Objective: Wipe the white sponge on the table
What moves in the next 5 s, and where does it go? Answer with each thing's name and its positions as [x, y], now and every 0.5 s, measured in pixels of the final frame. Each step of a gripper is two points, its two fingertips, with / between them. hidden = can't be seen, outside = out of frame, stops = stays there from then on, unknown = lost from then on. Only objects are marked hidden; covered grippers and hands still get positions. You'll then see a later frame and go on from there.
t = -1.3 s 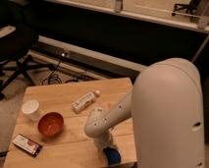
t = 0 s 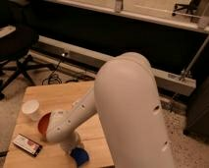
white sponge: [76, 152] [67, 144] [67, 136] [71, 130] [77, 127] [85, 128] [92, 129] [98, 135] [103, 142] [103, 145] [101, 148]
robot's right gripper: [69, 154]/[83, 144] [59, 148]/[74, 137] [60, 138]/[74, 129] [64, 128]/[78, 120] [71, 124]/[80, 119] [80, 123]/[89, 118] [88, 125]/[97, 121] [94, 129]/[103, 126] [101, 137]/[111, 134] [101, 145]/[110, 141] [92, 155]/[101, 149]

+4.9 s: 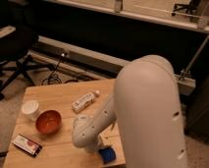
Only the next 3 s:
white sponge: [103, 147] [90, 152] [78, 151] [69, 146] [68, 139] [73, 133] [77, 131]
robot's right gripper: [94, 153]/[103, 147] [83, 157]/[92, 150] [73, 154]/[82, 147] [63, 148]/[72, 141] [63, 137]/[71, 130] [68, 132]/[76, 126] [75, 126]/[84, 122]

